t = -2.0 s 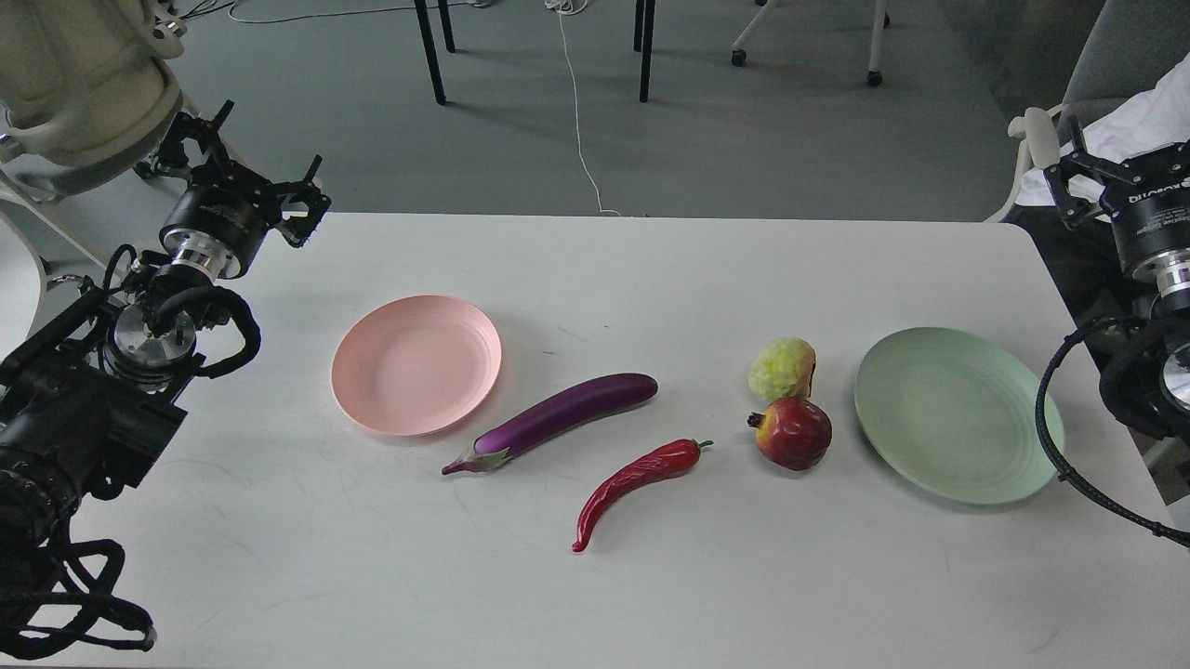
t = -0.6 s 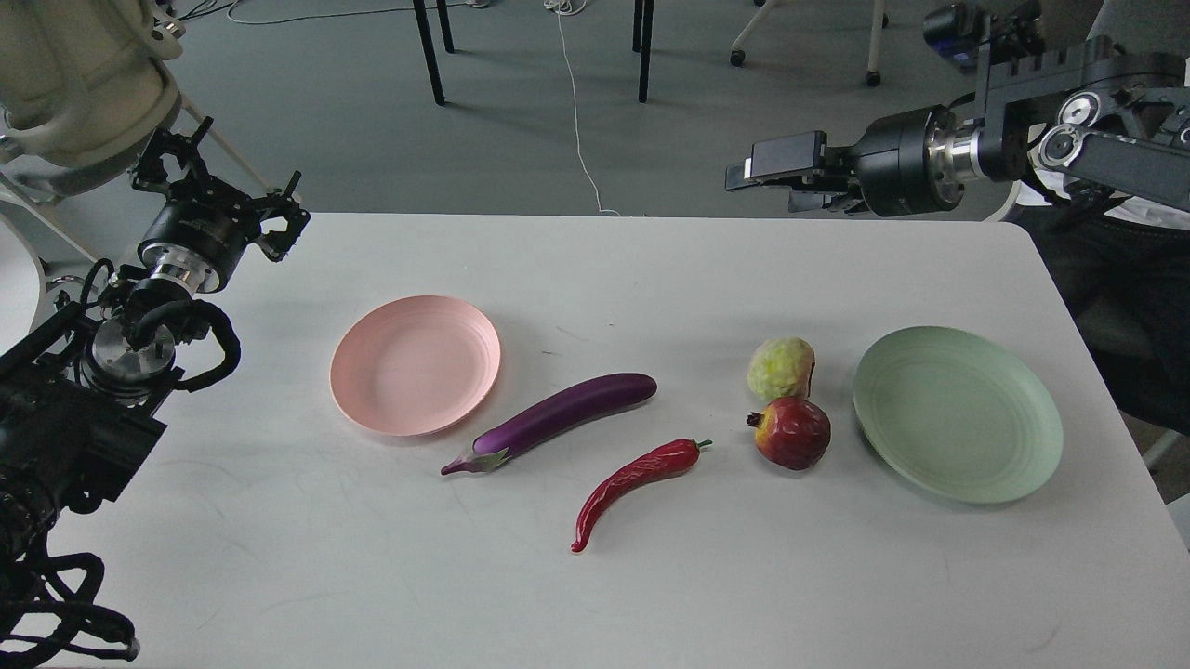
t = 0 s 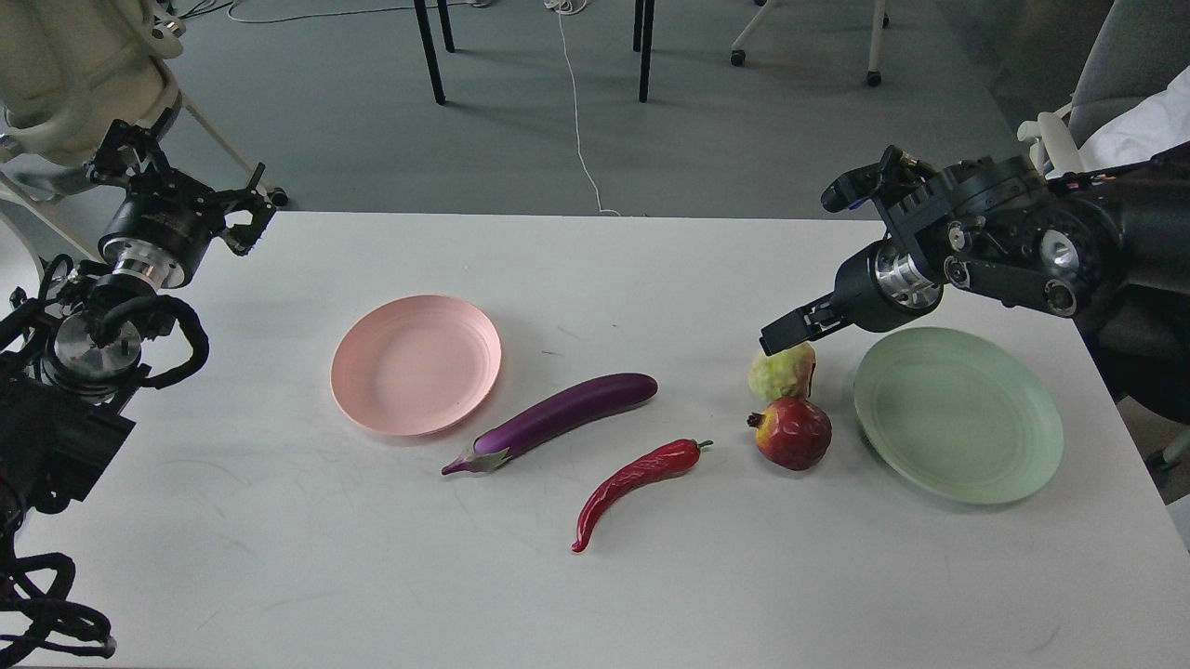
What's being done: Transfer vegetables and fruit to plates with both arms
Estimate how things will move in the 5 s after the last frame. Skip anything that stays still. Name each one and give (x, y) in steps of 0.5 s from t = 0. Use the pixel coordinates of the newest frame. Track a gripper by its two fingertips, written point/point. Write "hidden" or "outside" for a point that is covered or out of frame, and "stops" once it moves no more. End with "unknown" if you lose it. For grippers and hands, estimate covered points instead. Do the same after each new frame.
yellow-green fruit: (783, 370) (783, 370) (776, 368) (862, 357) (985, 397) (977, 410) (974, 416) stops
red pomegranate: (792, 433) (792, 433) (792, 438) (792, 439) (792, 439) (792, 439) (792, 439) (792, 439) (788, 440) (785, 435) (901, 362)
robot's left gripper: (165, 113)/(252, 160) (148, 119)/(236, 167) (138, 119)/(227, 167) (131, 115)/(221, 163) (129, 112)/(220, 159) (116, 108)/(209, 156) (105, 106)/(198, 155) (96, 109)/(190, 158) stops
robot's right gripper: (764, 347)/(825, 326) (738, 368)/(796, 344) (757, 387)/(795, 371) (845, 312)/(888, 301) (954, 406)/(1016, 399) (942, 392)/(1009, 385) (764, 350)/(820, 322) (747, 433)/(798, 399) (757, 452)/(802, 421) (763, 441)/(795, 417) (873, 363)/(912, 344)

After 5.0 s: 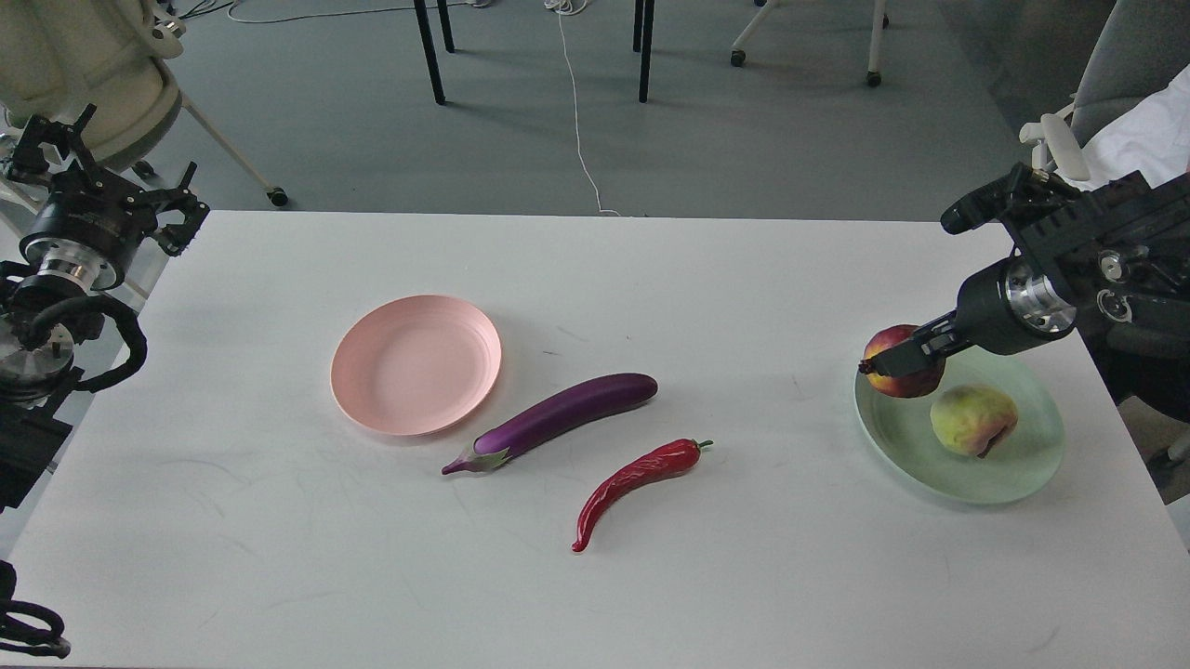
red pomegranate: (904, 361) (913, 373) (923, 382) (909, 388) stops
purple eggplant: (554, 418) (554, 418) (554, 418) (554, 418) (554, 418) (554, 418) (554, 418) (554, 417) (536, 382) (431, 324) (421, 343)
robot's left gripper: (88, 110)/(182, 159) (89, 108)/(184, 157) (88, 108)/(182, 158) (44, 56)/(140, 124) (196, 18)/(225, 109) (509, 196)/(459, 204) (598, 392)/(555, 344) (556, 429)/(534, 402) (568, 373)/(562, 367) (421, 335)/(404, 324) (437, 347)/(394, 321)
robot's right gripper: (876, 365)/(914, 347) (885, 387)/(944, 361) (792, 330)/(848, 303) (611, 319)/(666, 293) (628, 76)/(655, 129) outside/(849, 66) (1074, 112)/(970, 165) (1091, 159)/(987, 203) (1090, 168)/(986, 212) (1081, 173)/(979, 216) (1080, 176)/(978, 219)

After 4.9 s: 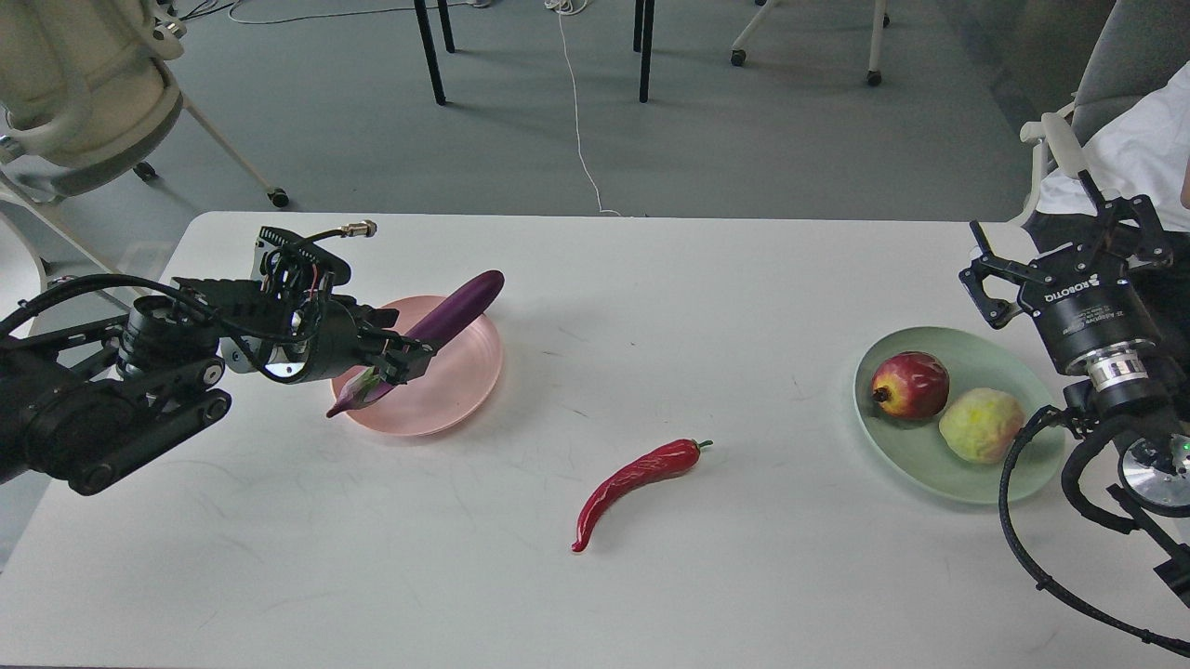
red chili pepper: (634, 479) (634, 479) (634, 479) (632, 476) (586, 410) (468, 361) (452, 368) (448, 381) stops
robot's left gripper: (434, 346)/(393, 321) (549, 372)/(511, 333) (661, 462)/(635, 417) (651, 475)/(639, 452) (621, 415)/(616, 407) (462, 350)/(453, 342) (457, 350)/(428, 325) (473, 319)/(416, 281) (468, 169)/(449, 230) (300, 25)/(376, 98) (235, 28)/(328, 84)
robot's right gripper: (1081, 174)/(978, 217) (1092, 184)/(990, 227) (1133, 201)/(1027, 242) (1135, 200)/(1030, 240) (1145, 198)/(1037, 238) (1129, 203)/(1023, 240) (1119, 215)/(1014, 252) (1134, 209)/(1027, 245) outside/(1108, 193) outside/(1141, 179) outside/(1110, 163)

